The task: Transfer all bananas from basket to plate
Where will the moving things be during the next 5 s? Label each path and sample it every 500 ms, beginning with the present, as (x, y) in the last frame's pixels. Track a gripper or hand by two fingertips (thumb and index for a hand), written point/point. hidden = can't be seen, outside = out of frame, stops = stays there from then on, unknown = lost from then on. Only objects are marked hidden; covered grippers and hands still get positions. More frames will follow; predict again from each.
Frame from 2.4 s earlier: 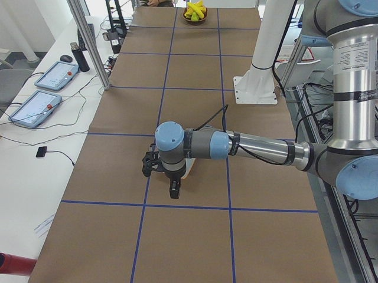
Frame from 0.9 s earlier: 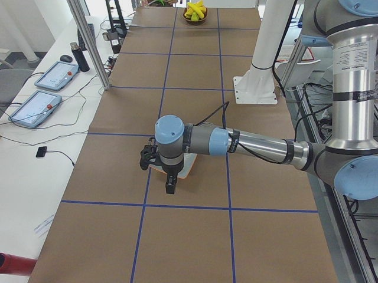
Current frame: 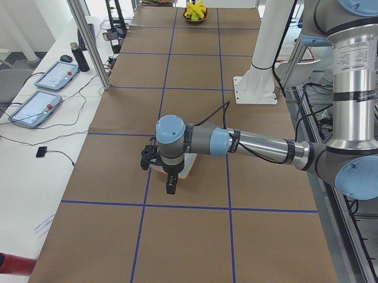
yellow banana: (197, 10) (197, 10) (197, 10) (197, 10) (197, 10) (198, 10) (193, 11) (185, 13) (176, 16) (174, 24) (177, 36)
robot's left gripper: (173, 191)/(177, 171) (172, 194)/(177, 173) (172, 193)/(176, 173) (171, 192)/(175, 172) (170, 192)/(175, 172) (171, 193)/(176, 173) (171, 194)/(175, 174) (165, 186)/(170, 167) (147, 160)/(157, 143) (140, 132)/(152, 116) (148, 104)/(159, 89)
robot's right gripper: (195, 6)/outside (191, 6)/(194, 1) (188, 8)/(192, 3) (190, 9)/(193, 5) (190, 9)/(192, 7) (191, 7)/(193, 5) (188, 1)/outside outside (165, 6)/(167, 5) (160, 23)/(162, 22) (164, 32)/(167, 32)

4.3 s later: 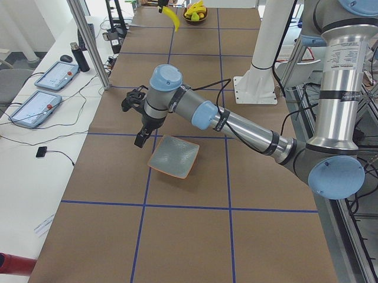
yellow banana: (172, 18) (176, 31) (181, 38) (187, 42) (194, 46) (197, 48) (197, 48) (197, 48) (196, 48) (194, 51) (193, 54)
robot's left gripper: (140, 145)/(152, 129) (144, 117)/(156, 102) (152, 90)/(163, 75) (163, 73)/(173, 59) (179, 66)/(190, 54) (190, 63)/(202, 51) (194, 60)/(206, 48) (197, 60)/(208, 48) (200, 60)/(211, 49) (204, 55)/(209, 50) (203, 55)/(208, 51)
robot's right gripper: (161, 14)/(163, 13) (162, 29)/(164, 28) (167, 36)/(170, 36) (175, 42)/(176, 42) (179, 45)/(180, 46) (181, 47)/(181, 48) (183, 48)/(183, 49) stops

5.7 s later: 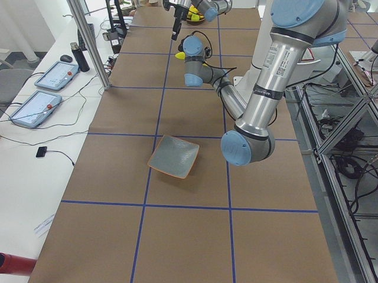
yellow banana: (191, 58) (184, 84) (178, 110) (175, 125) (172, 141) (171, 151) stops
robot's left gripper: (200, 65)/(205, 60) (194, 87)/(198, 81) (190, 113)/(193, 107) (184, 136)/(186, 130) (178, 151)/(181, 145) (170, 152)/(178, 140) (162, 142)/(171, 128) (160, 139)/(168, 125) stops
robot's right gripper: (173, 40)/(175, 41) (166, 35)/(168, 31) (170, 26)/(170, 21) (176, 13)/(174, 8) (178, 8)/(176, 3) (181, 6)/(178, 0) (186, 5)/outside (195, 6)/(191, 1) (199, 7)/(196, 2) (200, 8)/(199, 3) (202, 8)/(201, 2)

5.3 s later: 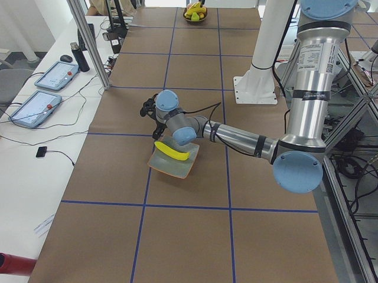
yellow banana: (194, 10) (194, 10) (194, 10) (194, 10) (194, 10) (194, 10) (193, 9) (192, 9) (186, 8) (179, 6) (172, 5)
robot's right gripper: (202, 9)/(200, 3) (202, 10)/(201, 4) (203, 12)/(201, 6) (205, 13)/(203, 7) (203, 14)/(201, 9) (203, 13)/(201, 9) (202, 13)/(200, 10) (200, 12)/(199, 9) (197, 9)/(196, 6) (191, 6)/(189, 3) (181, 6)/(179, 3)

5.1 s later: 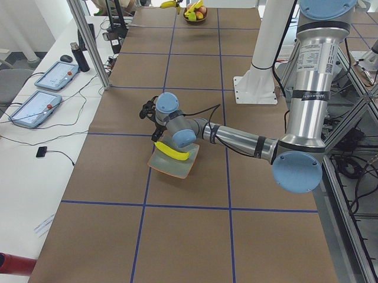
yellow banana: (170, 5) (162, 22) (162, 32) (162, 41) hidden hidden hidden hidden hidden hidden hidden
robot's left gripper: (157, 138)/(166, 125) (151, 123)/(161, 109) (150, 93)/(156, 78) (161, 70)/(163, 53) (167, 62)/(167, 44) (174, 57)/(174, 40) (178, 56)/(178, 39) (178, 52)/(179, 42) (177, 50)/(177, 41) (176, 51)/(177, 43) (174, 55)/(174, 47)
robot's right gripper: (178, 8)/(175, 5) (170, 25)/(166, 23) (169, 40)/(166, 38) (174, 49)/(172, 47) (184, 56)/(181, 54) (189, 58)/(185, 57) (190, 57)/(186, 56) (189, 56)/(186, 56) (190, 54)/(186, 54) (190, 50)/(183, 50) (180, 43)/(174, 42)

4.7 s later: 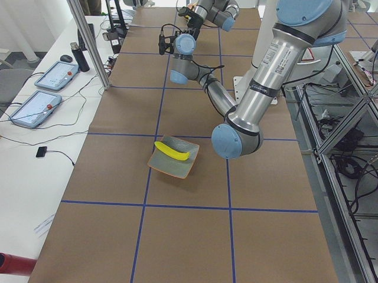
yellow banana: hidden hidden hidden (175, 112) (180, 127) (183, 143) (174, 147) (172, 149) stops
human hand on the left: outside outside outside (45, 6)/(46, 10) (41, 11)/(41, 17) (36, 18)/(34, 25) (27, 32)/(24, 37) outside outside outside outside
human hand on the right: outside outside outside outside outside (55, 11)/(59, 16) (49, 22)/(54, 26) outside outside outside (18, 62)/(22, 63)
robot's left gripper: (176, 51)/(176, 43) (173, 61)/(173, 53) (170, 82)/(169, 74) (170, 112)/(170, 104) (175, 134)/(175, 127) (176, 141)/(176, 134) (169, 145)/(169, 135) (167, 145)/(169, 129) (167, 138)/(169, 122) (166, 135)/(169, 119) (166, 134)/(168, 118)
robot's right gripper: (187, 48)/(180, 48) (174, 37)/(169, 36) (165, 27)/(161, 23) (166, 19)/(161, 13) (168, 16)/(163, 10) (168, 16)/(163, 10) (168, 17)/(163, 11) (169, 17)/(164, 11) (176, 9)/(170, 3) (187, 1)/outside (198, 3)/outside

